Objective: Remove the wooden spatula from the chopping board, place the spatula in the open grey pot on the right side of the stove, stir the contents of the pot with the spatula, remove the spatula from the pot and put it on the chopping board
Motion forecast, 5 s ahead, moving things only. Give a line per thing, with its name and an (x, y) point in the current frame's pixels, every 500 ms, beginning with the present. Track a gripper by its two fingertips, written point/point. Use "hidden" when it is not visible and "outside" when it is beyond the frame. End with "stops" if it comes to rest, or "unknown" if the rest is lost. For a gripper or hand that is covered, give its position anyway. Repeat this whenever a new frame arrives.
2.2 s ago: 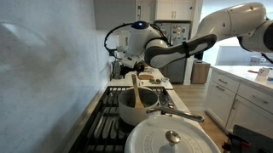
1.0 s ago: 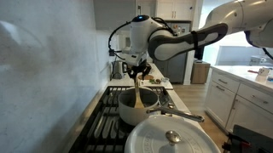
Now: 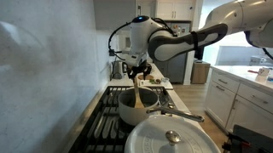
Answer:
gripper: (134, 81)/(144, 79) (137, 81)/(140, 81) (137, 81)/(140, 81) (133, 82)/(144, 79) (132, 82)/(145, 79) (129, 83)/(142, 80) (126, 84)/(139, 81) (126, 87)/(139, 84) (126, 90)/(139, 86) (122, 86)/(136, 83) (123, 84)/(133, 83)

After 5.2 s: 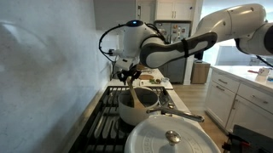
wooden spatula: (135, 96) (134, 95) (132, 94) (137, 91) (142, 88) (143, 88) (137, 90) (130, 87) (129, 84) (131, 81) (136, 81)
gripper: (125, 84)/(131, 83) (126, 84)/(130, 83) (122, 79)/(126, 78) (123, 72)/(127, 71) (130, 68)/(134, 67) (130, 64)/(134, 63) (125, 66)/(129, 66) (121, 65)/(125, 65) (121, 60)/(125, 60) (123, 59)/(126, 59) (125, 58)/(129, 57)

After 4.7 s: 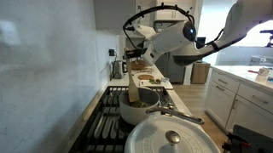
wooden spatula: (132, 79) (139, 83) (143, 88) (141, 89) (136, 89) (130, 89) (131, 88) (139, 88) (144, 87) (139, 90) (130, 96)
gripper: (123, 58)/(127, 58) (127, 59)/(131, 58) (130, 68)/(134, 67) (129, 68)/(133, 67) (129, 67)/(133, 67) (126, 68)/(130, 69) (128, 67)/(132, 67) (133, 65)/(138, 65) (137, 63)/(141, 62) (136, 59)/(141, 58) (135, 60)/(140, 59)

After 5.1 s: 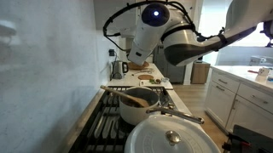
gripper: (135, 61)/(139, 60) (135, 66)/(140, 65) (138, 68)/(145, 67) (138, 64)/(154, 64) (134, 63)/(150, 66) (120, 59)/(134, 65) (120, 58)/(134, 65) (120, 66)/(134, 73) (115, 67)/(126, 76) (118, 75)/(130, 84) (118, 79)/(130, 88)

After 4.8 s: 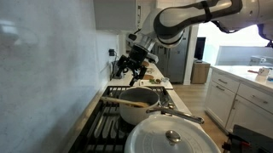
wooden spatula: (128, 102) (128, 102) (128, 102) (128, 102) (128, 102) (128, 102) (128, 101) (129, 99) (126, 93) (122, 81) (118, 69)
gripper: (118, 76)/(130, 85) (116, 82)/(129, 91) (115, 85)/(127, 94) (113, 92)/(125, 101) (113, 99)/(125, 108) (112, 102)/(120, 110) (113, 104)/(115, 106) (113, 103)/(113, 104) (110, 97)/(110, 98) (103, 85)/(104, 86) (98, 70)/(99, 71)

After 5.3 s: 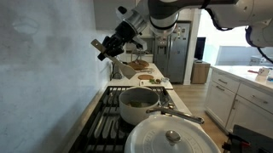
wooden spatula: (116, 61) (119, 56) (124, 58) (129, 61) (134, 61) (138, 61) (141, 62) (145, 66) (146, 69) (149, 71) (151, 72)
gripper: (99, 58)/(100, 59) (104, 52)/(104, 53) (110, 55)/(110, 56) (117, 60)/(117, 61) (124, 62)/(124, 63) (124, 61)/(124, 62) (130, 64)/(130, 64) (136, 69)/(136, 70) (139, 72)/(139, 73) (143, 74)/(143, 74) (145, 76)/(146, 77)

